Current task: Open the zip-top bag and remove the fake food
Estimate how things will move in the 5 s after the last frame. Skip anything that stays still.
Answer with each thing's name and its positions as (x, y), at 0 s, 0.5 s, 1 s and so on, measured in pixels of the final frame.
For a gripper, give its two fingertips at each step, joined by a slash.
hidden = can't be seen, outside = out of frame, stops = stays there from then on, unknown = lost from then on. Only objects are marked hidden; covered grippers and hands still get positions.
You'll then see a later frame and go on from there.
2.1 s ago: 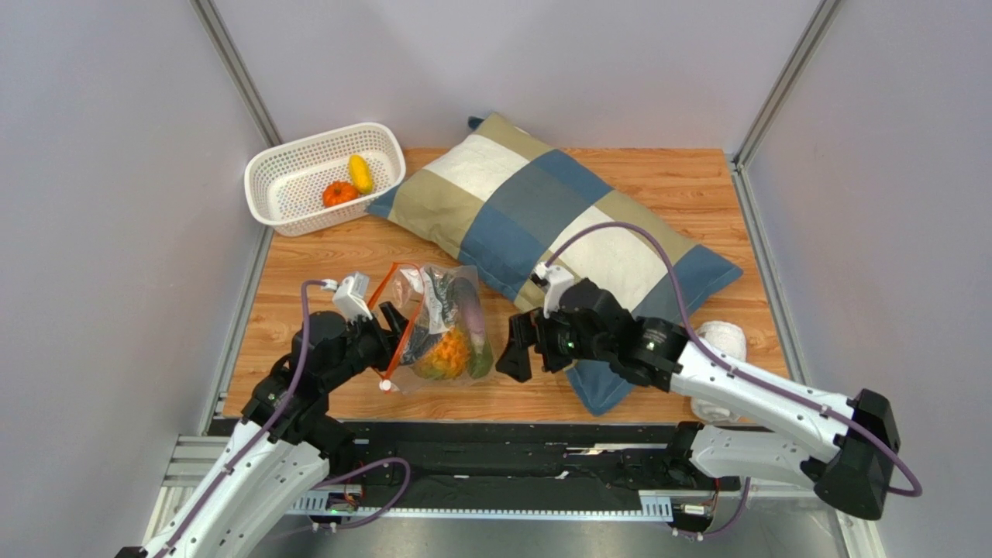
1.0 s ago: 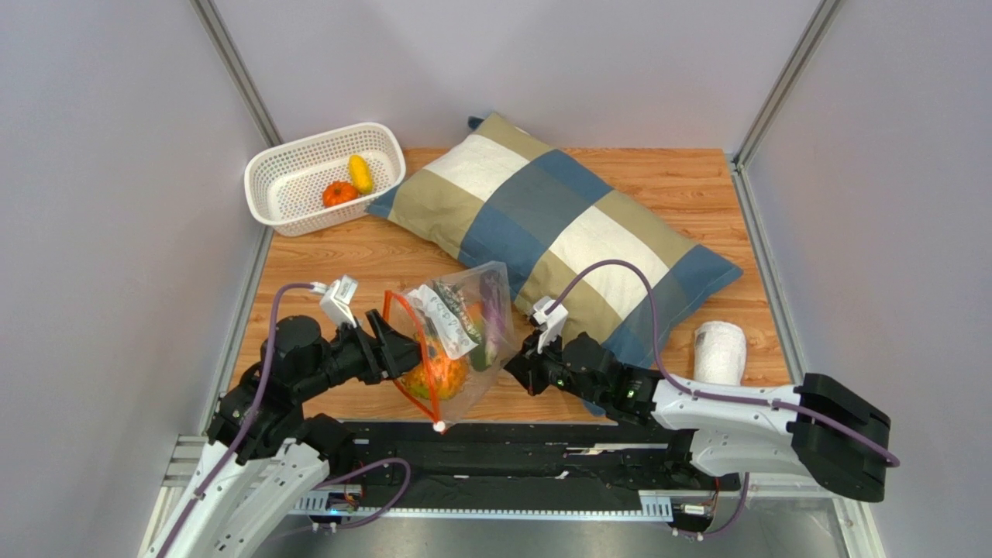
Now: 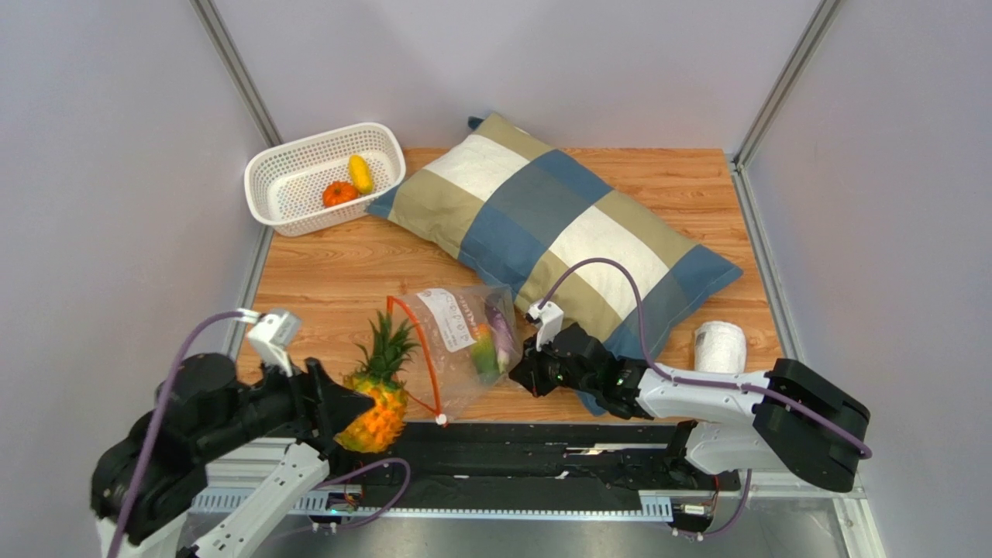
clear zip-top bag with orange zipper: (451, 347) (449, 341) (447, 341) (450, 333) (457, 329) (457, 333) (448, 344) (443, 357) (444, 357) (448, 357) (468, 367)
toy pineapple: (375, 392) (342, 273) (325, 171) (282, 144) (303, 181) stops
green and orange toy mango: (484, 350) (480, 358) (475, 364) (476, 366) (481, 366) (482, 367) (473, 372) (473, 384) (471, 386) (461, 380) (471, 383)
purple toy eggplant: (501, 335) (502, 343) (500, 352) (502, 358) (505, 361) (505, 361) (494, 371) (493, 380) (492, 381) (488, 377) (502, 381)
robot's left gripper: (347, 389)/(373, 397) (331, 283)/(364, 278) (304, 168)/(336, 157) (263, 147)/(290, 136) (284, 185)/(308, 172) (289, 196)/(322, 172) (383, 306)/(413, 295) (401, 332)/(427, 322) (427, 318)/(427, 318) (449, 323)/(449, 323) (470, 338)/(470, 338)
robot's right gripper: (510, 374)/(510, 374) (504, 384)/(504, 384) (493, 397)/(493, 397) (490, 395)/(490, 395) (491, 396)/(491, 396) (493, 400)/(493, 400) (487, 408)/(487, 408) (484, 417)/(484, 417) (485, 422)/(491, 412) (475, 347)/(515, 343) (459, 306)/(503, 307)

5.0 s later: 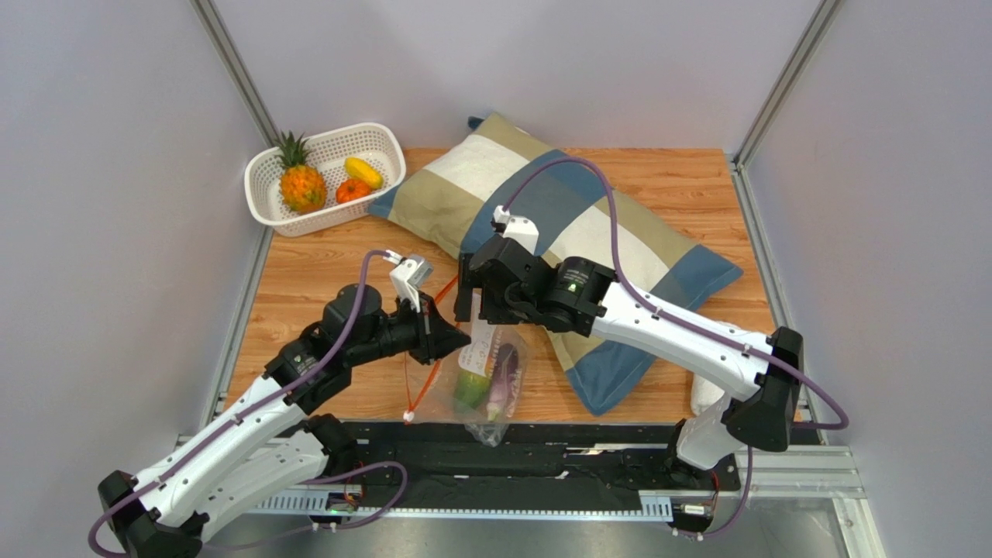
clear zip-top bag with orange zipper: (468, 367) (471, 370) (468, 370) (455, 367) (448, 364) (454, 345) (457, 340) (456, 342) (461, 333) (451, 336) (443, 337)
green and orange toy mango: (471, 383) (474, 383) (472, 384) (462, 384) (451, 381) (462, 372) (467, 372) (464, 378) (477, 364) stops
purple toy eggplant: (502, 381) (505, 381) (504, 381) (491, 374) (479, 368) (487, 354) (486, 349) (480, 352) (495, 337) (489, 337) (479, 334)
robot's left gripper: (470, 338)/(470, 338) (477, 344)/(477, 344) (454, 328)/(456, 329) (462, 330)/(462, 330) (460, 323)/(460, 323) (456, 345)/(456, 345) (458, 356)/(459, 356) (466, 353)/(466, 353) (453, 363)/(459, 364) (440, 360)/(452, 361) (437, 360)/(464, 359)
robot's right gripper: (459, 306)/(503, 307) (467, 310)/(489, 308) (471, 319)/(471, 319) (461, 311)/(461, 311) (452, 307)/(452, 307) (456, 287)/(456, 287) (451, 285)/(451, 285) (447, 283)/(447, 283) (447, 280)/(447, 280) (457, 295)/(490, 302) (512, 336)/(513, 336)

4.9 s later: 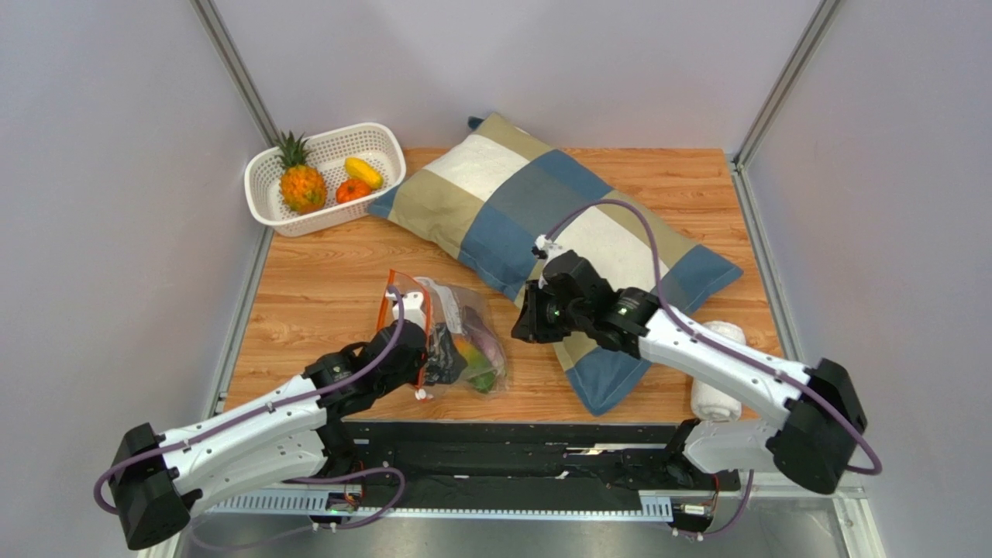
clear zip-top bag with orange zipper: (443, 336) (440, 342) (440, 344) (436, 344) (434, 344) (437, 343) (438, 343) (415, 346) (395, 347) (393, 339) (387, 338)
green and orange toy mango: (474, 364) (477, 369) (474, 375) (465, 376) (461, 372) (468, 374) (464, 375) (426, 374) (417, 373) (425, 360) (426, 360)
purple toy eggplant: (479, 333) (479, 336) (479, 338) (478, 351) (476, 353) (484, 352) (480, 349) (465, 341) (440, 336) (440, 328) (430, 323)
robot's left gripper: (439, 360)/(464, 360) (443, 365)/(474, 360) (449, 364)/(477, 357) (448, 357)/(473, 353) (449, 349)/(471, 354) (464, 353)/(484, 361) (464, 354)/(483, 362) (409, 353)/(435, 353) (402, 350)/(426, 346) (408, 345)/(429, 333) (410, 350)/(427, 331)
robot's right gripper: (513, 334)/(516, 333) (495, 339)/(496, 339) (481, 357)/(481, 357) (491, 364)/(494, 363) (484, 375)/(514, 365) (480, 411)/(496, 390) (476, 391)/(476, 391) (482, 378)/(482, 378) (473, 397)/(488, 387) (447, 419)/(470, 384) (446, 375)/(471, 349)

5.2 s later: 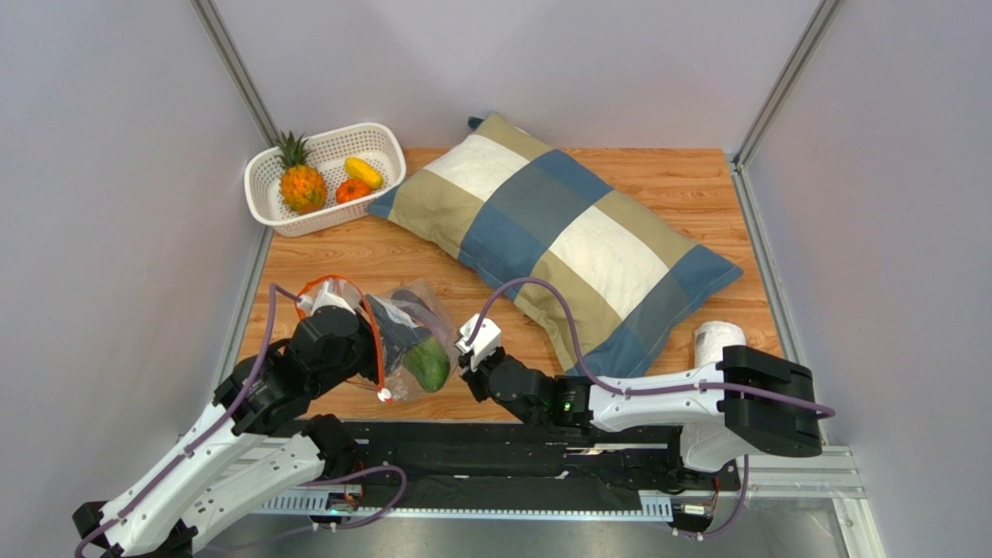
clear zip-top bag with orange zipper: (384, 338) (398, 343) (415, 351) (426, 360) (428, 370) (432, 381) (459, 376) (462, 373) (467, 372) (467, 371) (465, 361)
green and orange toy mango: (426, 360) (432, 366) (437, 392) (440, 406) (435, 403) (423, 382) (415, 358) (387, 279) (352, 191) (327, 149) (334, 165)
purple toy eggplant: (425, 321) (435, 332) (440, 363) (446, 389) (448, 405) (446, 415) (485, 398) (490, 403) (493, 403) (495, 401) (496, 388)
robot's left gripper: (411, 351)/(429, 332) (416, 356)/(434, 339) (426, 374)/(453, 370) (432, 376)/(460, 378) (427, 377)/(456, 382) (418, 348)/(446, 356) (420, 337)/(448, 345) (364, 267)/(393, 258) (333, 173)/(358, 160) (314, 144)/(334, 132) (319, 165)/(343, 151)
robot's right gripper: (458, 356)/(458, 356) (473, 367)/(473, 367) (464, 374)/(500, 348) (441, 338)/(472, 322) (461, 315)/(461, 315) (465, 330)/(465, 330) (474, 342)/(474, 342) (488, 339)/(488, 339) (490, 342)/(490, 342) (487, 339)/(487, 339) (474, 317)/(474, 317)

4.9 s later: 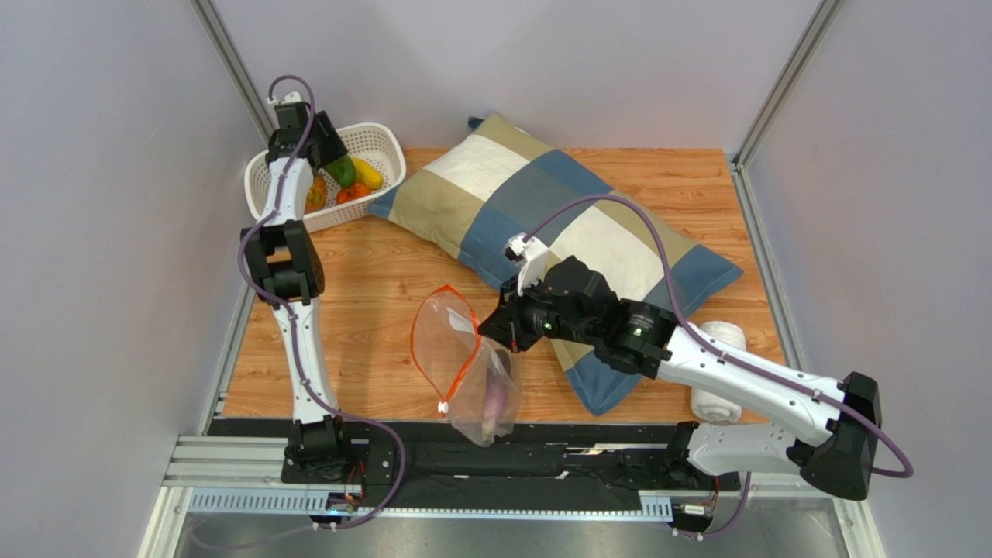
clear zip-top bag with orange zipper: (467, 367) (462, 340) (452, 341) (445, 343) (437, 346) (428, 333) (439, 329) (423, 317) (444, 332) (450, 333) (452, 333)
purple toy eggplant: (498, 394) (493, 372) (485, 368) (478, 363) (477, 361) (461, 352) (479, 333) (459, 323) (483, 342) (491, 343) (495, 345)
robot's left gripper: (320, 160)/(341, 148) (315, 160)/(341, 141) (416, 260)/(416, 260) (434, 315)/(434, 315) (428, 322)/(428, 322) (423, 318)/(423, 318) (422, 330)/(422, 330) (432, 335)/(432, 335) (437, 335)/(437, 335) (451, 343)/(451, 343) (455, 345)/(455, 345)
robot's right gripper: (480, 329)/(480, 329) (470, 293)/(470, 293) (455, 298)/(455, 298) (445, 298)/(445, 298) (428, 302)/(428, 302) (426, 287)/(426, 287) (420, 277)/(420, 277) (413, 269)/(413, 269) (406, 270)/(408, 270) (469, 316)/(495, 314) (516, 344)/(517, 344)

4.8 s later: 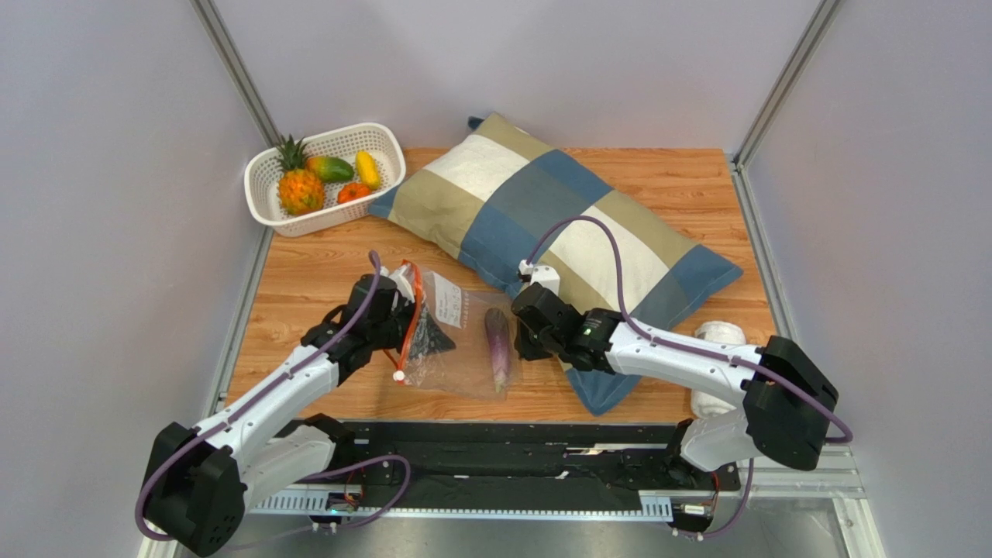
purple toy eggplant: (498, 344) (488, 346) (476, 344) (471, 340) (472, 328) (458, 328) (460, 332) (453, 339) (424, 343) (401, 345) (345, 343)
robot's left gripper: (453, 345)/(453, 345) (457, 346)/(461, 345) (458, 349)/(470, 345) (468, 344)/(479, 342) (473, 334)/(483, 332) (448, 342)/(459, 341) (452, 350)/(461, 348) (446, 359)/(455, 356) (422, 358)/(433, 356) (410, 365)/(420, 362) (348, 380)/(359, 376)
robot's right gripper: (517, 344)/(518, 344) (506, 351)/(508, 351) (483, 352)/(484, 352) (480, 350)/(480, 350) (487, 348)/(487, 348) (489, 352)/(513, 346) (485, 402)/(506, 377) (486, 369)/(487, 368) (505, 367)/(505, 367) (523, 356)/(523, 356) (492, 370)/(492, 370)

